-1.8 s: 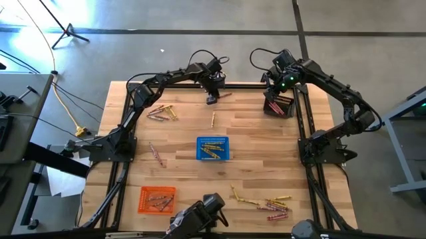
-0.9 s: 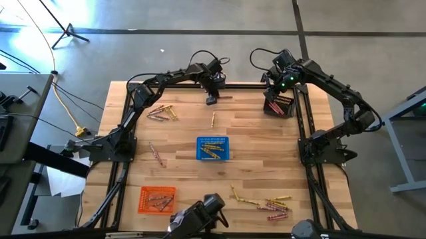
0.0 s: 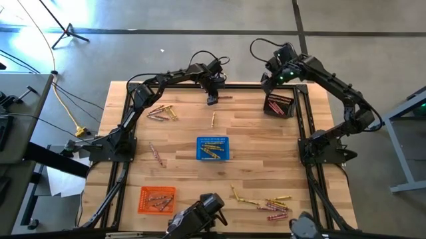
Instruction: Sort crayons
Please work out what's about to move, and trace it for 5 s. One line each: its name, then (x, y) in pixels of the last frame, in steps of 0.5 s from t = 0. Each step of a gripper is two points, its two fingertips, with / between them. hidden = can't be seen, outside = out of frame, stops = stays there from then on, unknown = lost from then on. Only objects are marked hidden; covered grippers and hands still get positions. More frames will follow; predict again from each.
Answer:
red crayon: (225, 98) (225, 98) (225, 98) (225, 98) (225, 98) (226, 98) (234, 96) (243, 94) (236, 102) (213, 120) (189, 143)
robot's left gripper: (217, 96)/(217, 98) (217, 96)/(217, 98) (217, 96)/(217, 97) (217, 95)/(217, 97) (217, 94)/(217, 96) (217, 94)/(218, 96) (217, 86)/(218, 87) (205, 92)/(206, 94) (192, 94)/(193, 96) (175, 102)/(176, 104) (166, 119)/(167, 121)
robot's right gripper: (263, 85)/(266, 82) (245, 95)/(247, 91) (230, 102)/(231, 97) (228, 101)/(229, 96) (226, 101)/(227, 98) (229, 99)/(229, 99) (237, 98)/(237, 98) (246, 92)/(246, 92) (243, 104)/(243, 104) (217, 121)/(217, 121) (185, 152)/(185, 152)

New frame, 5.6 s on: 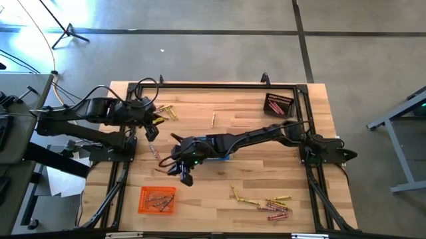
red crayon: (162, 171) (176, 162) (195, 147) (234, 115) (262, 102) (269, 102) (273, 104) (276, 106) stops
robot's left gripper: (162, 118)/(163, 120) (161, 120)/(162, 122) (154, 124)/(155, 126) (150, 103)/(152, 105) (148, 98)/(150, 99) (146, 95)/(149, 96) (146, 95)/(149, 96) (153, 109)/(155, 111) (155, 117)/(156, 119) (157, 118)/(158, 121) (158, 118)/(160, 121)
robot's right gripper: (169, 173)/(169, 173) (182, 169)/(182, 169) (199, 152)/(199, 152) (238, 118)/(238, 118) (268, 105)/(268, 105) (278, 102)/(278, 102) (270, 108)/(275, 107) (263, 164)/(264, 162) (241, 194)/(242, 191) (237, 192)/(240, 189) (235, 190)/(238, 187)

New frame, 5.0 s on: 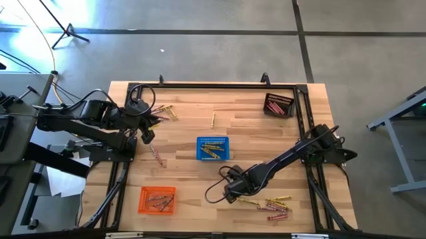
robot's left gripper: (158, 118)/(160, 121) (159, 119)/(160, 121) (159, 119)/(160, 121) (159, 119)/(160, 121) (158, 119)/(160, 122) (158, 119)/(160, 121) (158, 119)/(159, 121) (158, 119)/(159, 121) (158, 118)/(159, 121) (157, 117)/(158, 119) (143, 111)/(144, 114)
robot's right gripper: (235, 190)/(238, 187) (235, 190)/(238, 188) (237, 188)/(237, 188) (216, 177)/(216, 177) (209, 147)/(209, 147) (216, 145)/(217, 144) (217, 138)/(220, 134) (216, 117)/(221, 116) (214, 119)/(218, 118) stops

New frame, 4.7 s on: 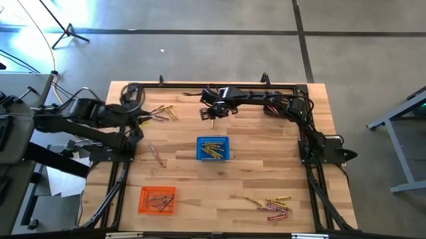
yellow crayon: (213, 119) (213, 119) (213, 119) (213, 119) (213, 119) (213, 119) hidden hidden hidden hidden (209, 149)
robot's left gripper: (151, 114)/(152, 117) (140, 110)/(141, 113) stops
robot's right gripper: (213, 117)/(217, 116) (212, 118)/(216, 118) (208, 124)/(211, 124) (206, 118)/(210, 117) (211, 120)/(215, 120) (213, 122)/(215, 122) (209, 116)/(209, 116) (215, 155)/(215, 154) (213, 149)/(213, 149) (216, 152)/(218, 149) (233, 176)/(236, 171)

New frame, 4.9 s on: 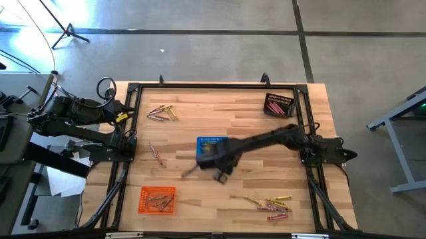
yellow crayon: (252, 200) (252, 200) hidden hidden hidden hidden (252, 200) (252, 200) hidden hidden (203, 150)
robot's left gripper: (138, 110)/(138, 113) (138, 110)/(139, 113) (138, 109)/(139, 112) (140, 109)/(141, 110) (147, 110)/(148, 112) (153, 113)/(155, 115) (154, 113)/(155, 115) (154, 113)/(155, 115) (153, 113)/(154, 115) (153, 113)/(154, 116) (151, 117)/(151, 120)
robot's right gripper: (230, 168)/(233, 163) (242, 195)/(245, 190) (247, 197)/(250, 192) (253, 201)/(255, 196) (257, 202)/(260, 197) (252, 200)/(254, 195) (250, 200)/(252, 195) (251, 196)/(252, 194) (246, 181)/(246, 180) (210, 142)/(210, 141) (206, 145)/(208, 142)

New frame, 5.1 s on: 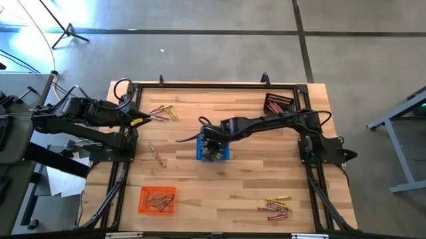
yellow crayon: (282, 198) (282, 198) hidden hidden hidden hidden hidden hidden hidden (234, 164) (214, 149)
robot's left gripper: (151, 117)/(152, 120) (151, 117)/(152, 120) (151, 117)/(152, 119) (153, 122)/(154, 124) (158, 125)/(159, 126) stops
robot's right gripper: (210, 148)/(212, 145) (249, 177)/(251, 173) (277, 201)/(279, 197) (292, 194)/(291, 190) (284, 198)/(283, 194) (281, 199)/(281, 195) (282, 200)/(281, 197) (279, 199)/(279, 197) (267, 187)/(267, 186) (220, 153)/(220, 152) (214, 148)/(215, 147)

